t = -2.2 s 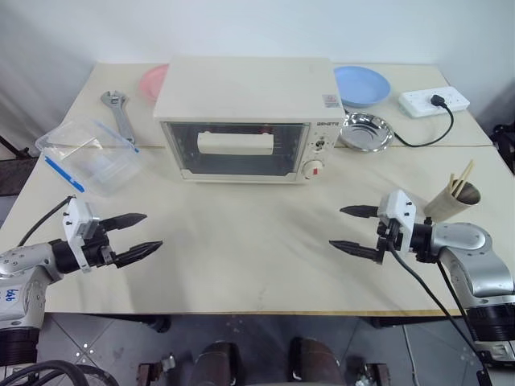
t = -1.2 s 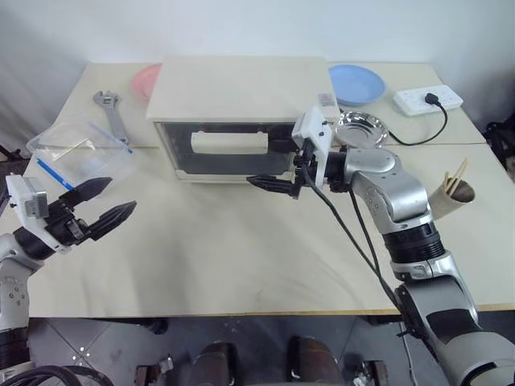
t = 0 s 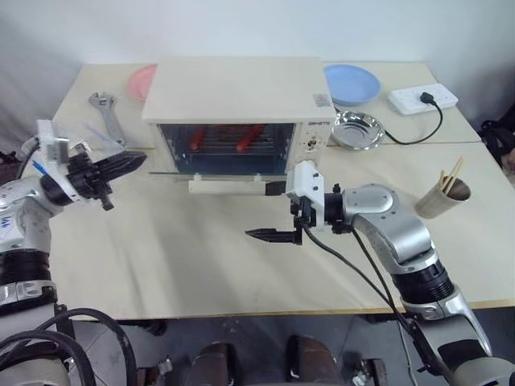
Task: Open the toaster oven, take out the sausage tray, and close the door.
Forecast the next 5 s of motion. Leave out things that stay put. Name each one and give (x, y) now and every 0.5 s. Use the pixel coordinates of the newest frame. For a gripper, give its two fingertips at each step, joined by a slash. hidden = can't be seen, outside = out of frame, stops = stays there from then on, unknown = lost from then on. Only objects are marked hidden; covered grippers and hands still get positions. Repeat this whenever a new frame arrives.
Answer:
glass oven door with white handle: (224, 175) (237, 189) (239, 204) (238, 211) (234, 211) stops
metal baking tray: (229, 137) (239, 136) (240, 134) (239, 134) (233, 134) (229, 134) (227, 138) (226, 142) (230, 149) (233, 158) (234, 170)
red sausage: (198, 137) (207, 135) (208, 133) (206, 134) (200, 134) (196, 134) (194, 139) (193, 143) (196, 149) (198, 158) (197, 172)
red sausage: (233, 126) (243, 125) (244, 124) (243, 124) (236, 124) (231, 124) (231, 127) (231, 130) (234, 136) (237, 145) (236, 155)
red sausage: (249, 138) (259, 137) (259, 135) (258, 135) (252, 136) (247, 136) (247, 140) (247, 145) (251, 151) (254, 161) (256, 173)
left gripper: (145, 154)/(147, 157) (182, 177)/(183, 180) (194, 198)/(195, 200) (188, 204)/(193, 208) (157, 185)/(180, 195) (130, 169)/(167, 182) (137, 163)/(172, 175) (143, 156)/(178, 169) (136, 169)/(169, 182) (126, 184)/(159, 198) (128, 190)/(157, 203)
right gripper: (256, 189)/(245, 232) (281, 211)/(271, 249) (300, 206)/(289, 243) (275, 165)/(260, 199) (264, 151)/(258, 174) (254, 140)/(255, 153) (254, 146)/(255, 155) (254, 152)/(255, 157) (257, 160)/(258, 164) (260, 171)/(260, 175) (261, 184)/(262, 187)

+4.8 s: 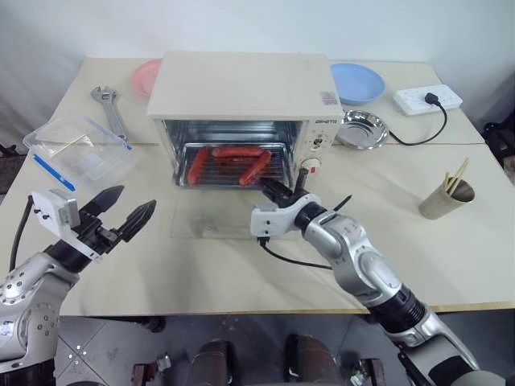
glass oven door with white handle: (233, 211) (233, 211) (233, 211) (233, 211) (234, 211) (236, 211) (236, 211) (236, 211) (239, 211) (241, 209) (240, 194)
metal baking tray: (233, 165) (235, 179) (228, 183) (225, 192) (226, 203) (226, 215) (223, 227) (207, 217) (171, 233) (102, 241) (92, 241)
red sausage: (197, 166) (196, 183) (187, 190) (187, 202) (190, 213) (191, 225) (197, 235) (181, 234) (154, 254) (90, 270) (84, 267)
red sausage: (237, 151) (236, 162) (229, 162) (224, 170) (223, 180) (225, 193) (222, 207) (202, 199) (190, 230) (118, 235) (114, 235)
red sausage: (255, 168) (257, 179) (256, 182) (254, 188) (253, 199) (253, 211) (252, 222) (244, 203) (213, 210) (136, 211) (128, 212)
left gripper: (124, 186)/(156, 200) (134, 195)/(159, 207) (134, 191)/(148, 189) (170, 201)/(172, 207) (181, 212)/(181, 216) (184, 224)/(184, 227) (187, 235)/(186, 237) (171, 236)/(172, 239) (144, 261)/(146, 263) (83, 279)/(85, 280) (76, 275)/(78, 277)
right gripper: (260, 179)/(261, 183) (263, 190)/(264, 193) (262, 191)/(263, 195) (261, 197)/(262, 201) (259, 209)/(260, 213) (259, 219)/(260, 230) (262, 211)/(260, 257) (311, 234)/(311, 255) (307, 236)/(307, 239) (296, 242)/(296, 244) (287, 211)/(288, 215)

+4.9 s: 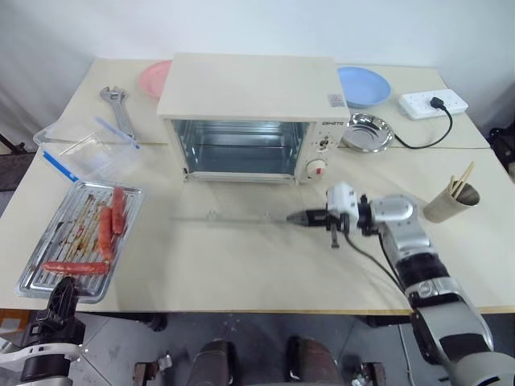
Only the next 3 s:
glass oven door with white handle: (240, 201) (242, 164) (239, 150) (239, 150) (239, 150) (235, 149) (230, 148)
metal baking tray: (83, 240) (130, 241) (174, 242) (218, 237) (257, 233) (253, 236) (249, 238)
red sausage: (76, 268) (115, 263) (153, 258) (191, 246) (224, 234) stops
red sausage: (105, 234) (150, 237) (193, 244) (229, 245) (261, 247) (258, 247) (255, 248)
red sausage: (118, 211) (167, 217) (213, 230) (252, 239) (286, 249) (280, 252) (274, 255)
left gripper: (68, 277)/(70, 278) (106, 270)/(108, 272) (143, 261)/(144, 263) (181, 246)/(181, 248) (217, 231)/(216, 234) (191, 226)/(194, 239) (166, 221)/(172, 244)
right gripper: (286, 217)/(286, 220) (291, 188)/(292, 198) (306, 184)/(308, 208) (328, 196)/(331, 229) (347, 203)/(351, 243) (341, 203)/(345, 242) (336, 202)/(340, 241)

